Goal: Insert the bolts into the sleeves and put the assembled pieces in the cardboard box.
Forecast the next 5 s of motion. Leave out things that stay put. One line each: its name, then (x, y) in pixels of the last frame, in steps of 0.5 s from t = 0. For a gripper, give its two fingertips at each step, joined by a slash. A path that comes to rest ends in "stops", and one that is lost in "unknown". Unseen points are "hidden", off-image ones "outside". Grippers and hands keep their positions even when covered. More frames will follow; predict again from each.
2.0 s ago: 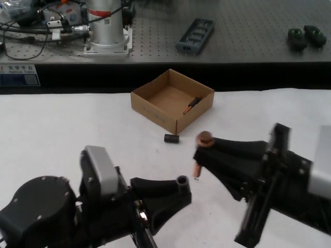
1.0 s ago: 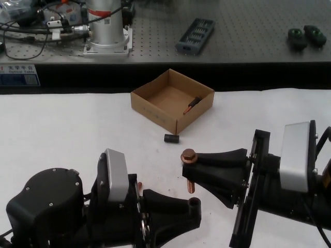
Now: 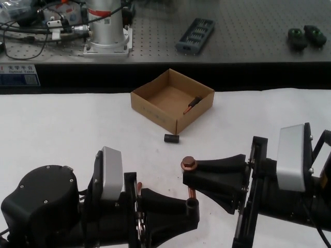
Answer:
copper-colored bolt: (190, 177) (189, 182) (189, 182) (188, 166) (188, 167) (185, 177) (185, 178) (187, 169) (186, 171) (184, 182) (183, 184)
black sleeve: (192, 208) (193, 207) (193, 205) (191, 209) (189, 206) (192, 207) (193, 210) (191, 208) (188, 206) (185, 200) (184, 198)
left gripper: (195, 205)/(196, 221) (197, 204)/(198, 220) (197, 203)/(198, 219) (193, 206)/(194, 222) (192, 203)/(192, 218) (195, 204)/(197, 220) (197, 207)/(197, 224) (194, 206)/(194, 221) (191, 203)/(191, 218) (188, 197)/(188, 211) (187, 195)/(187, 209)
right gripper: (186, 166)/(184, 179) (184, 173)/(183, 185) (184, 173)/(183, 185) (185, 154)/(183, 167) (184, 153)/(182, 167) (182, 164)/(179, 177) (181, 165)/(179, 179) (183, 156)/(181, 169) (182, 159)/(180, 173) (179, 172)/(179, 185) (179, 174)/(178, 187)

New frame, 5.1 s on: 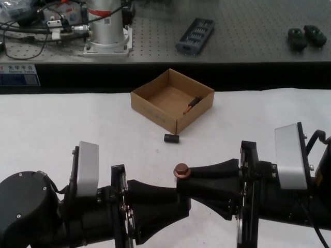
copper-colored bolt: (183, 183) (183, 193) (178, 190) (163, 164) (158, 107) (163, 55) hidden (169, 90) (171, 101) (181, 105) (183, 105)
black sleeve: (184, 198) (184, 198) (178, 190) (163, 163) (158, 104) (163, 50) hidden hidden hidden (182, 107) (182, 107)
left gripper: (187, 195)/(187, 209) (187, 195)/(187, 209) (181, 187)/(182, 200) (165, 160)/(168, 171) (157, 104)/(163, 112) (160, 53)/(170, 58) (163, 63)/(173, 67) (163, 85)/(174, 88) (163, 94)/(177, 100) (156, 88)/(178, 94) (136, 114)/(156, 122)
right gripper: (179, 174)/(178, 187) (186, 165)/(173, 202) (189, 156)/(178, 211) (205, 160)/(204, 204) (231, 196)/(229, 208) (241, 215)/(238, 225) (242, 209)/(239, 219) stops

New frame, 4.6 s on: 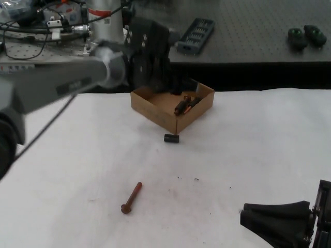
left gripper: (155, 87)/(177, 92) (131, 120)/(151, 130) (114, 161)/(133, 173) (113, 182)/(132, 193) (116, 174)/(135, 183) (117, 187)/(134, 195) (118, 199)/(134, 207) (120, 198)/(136, 205) (124, 188)/(139, 195) (128, 177)/(142, 184) (128, 186)/(143, 192)

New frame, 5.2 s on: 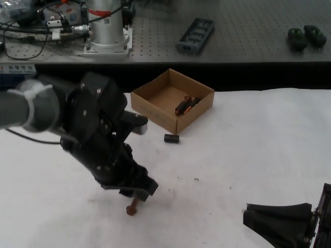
copper-colored bolt: (136, 199) (136, 199) (137, 199) (137, 199) hidden hidden (109, 230) stops
left gripper: (128, 194)/(143, 199) (128, 199)/(141, 203) (128, 203)/(139, 208) (125, 204)/(133, 209) (110, 192)/(111, 198) (101, 197)/(98, 204) (101, 226)/(97, 236) (105, 220)/(96, 244) (111, 212)/(87, 236) (118, 170)/(85, 189) (110, 186)/(68, 209)

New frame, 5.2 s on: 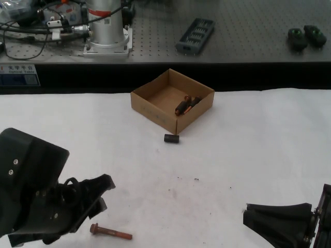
copper-colored bolt: (110, 232) (110, 232) (110, 232) (112, 229) (109, 210) (104, 190) (104, 203) (104, 216) (104, 226) stops
left gripper: (103, 208)/(58, 236) (113, 218)/(76, 242) (111, 222)/(93, 235) (109, 218)/(98, 227) (109, 197)/(99, 203) (108, 175)/(100, 179) (107, 189)/(105, 194) (105, 202)/(109, 210) (99, 210)/(113, 222) (92, 210)/(123, 214) (97, 220)/(123, 220)

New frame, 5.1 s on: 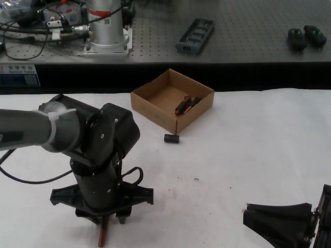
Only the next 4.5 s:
copper-colored bolt: (104, 226) (104, 226) (109, 183) (98, 179) (87, 204) (85, 220) (84, 227) stops
left gripper: (98, 223)/(123, 222) (100, 223)/(110, 224) (104, 181)/(113, 182) (96, 170)/(106, 174) (88, 190)/(96, 197) (87, 205)/(93, 213) (86, 212)/(93, 220) stops
right gripper: (247, 209)/(244, 218) (247, 209)/(244, 218) (252, 203)/(248, 211) (256, 184)/(251, 191) (228, 135)/(224, 141) (200, 121)/(197, 130) (187, 137)/(185, 150) (178, 139)/(176, 151) (175, 136)/(174, 148) (173, 137)/(172, 147)

